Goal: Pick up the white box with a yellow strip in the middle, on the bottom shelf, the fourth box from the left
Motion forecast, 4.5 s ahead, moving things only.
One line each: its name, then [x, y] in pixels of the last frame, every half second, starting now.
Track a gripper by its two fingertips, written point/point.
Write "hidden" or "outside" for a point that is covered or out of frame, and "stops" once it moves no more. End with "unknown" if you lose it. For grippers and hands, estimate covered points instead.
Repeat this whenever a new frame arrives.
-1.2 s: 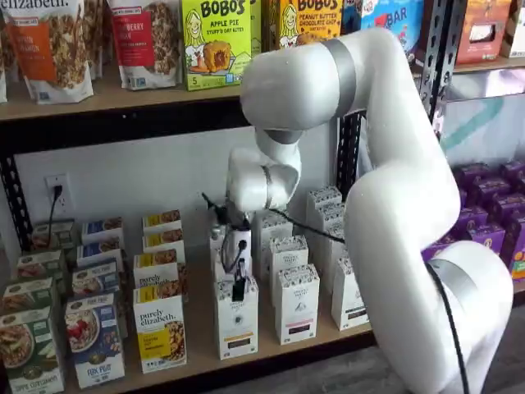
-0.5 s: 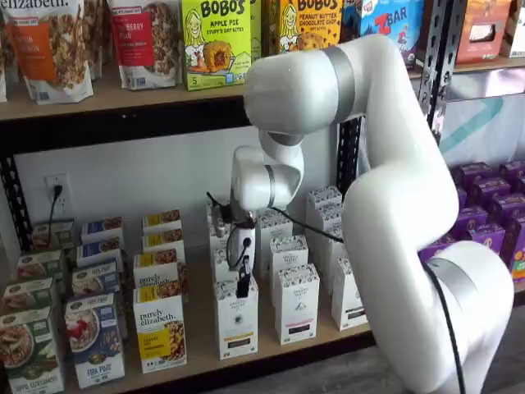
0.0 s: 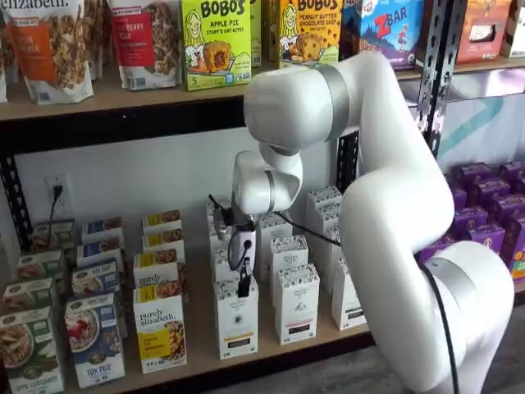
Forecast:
white box with yellow strip: [236, 318] [236, 318] [236, 318] [236, 318] [236, 318] [236, 318] [237, 319] [237, 321] [240, 328] [247, 328]
gripper: [243, 292]/[236, 268] [245, 293]/[238, 271] [245, 298]/[238, 276] [243, 306]/[237, 283] [241, 306]/[236, 287] [241, 305]/[236, 287] [241, 304]/[236, 289] [241, 305]/[237, 290] [243, 311]/[239, 296] [253, 312]/[247, 295]

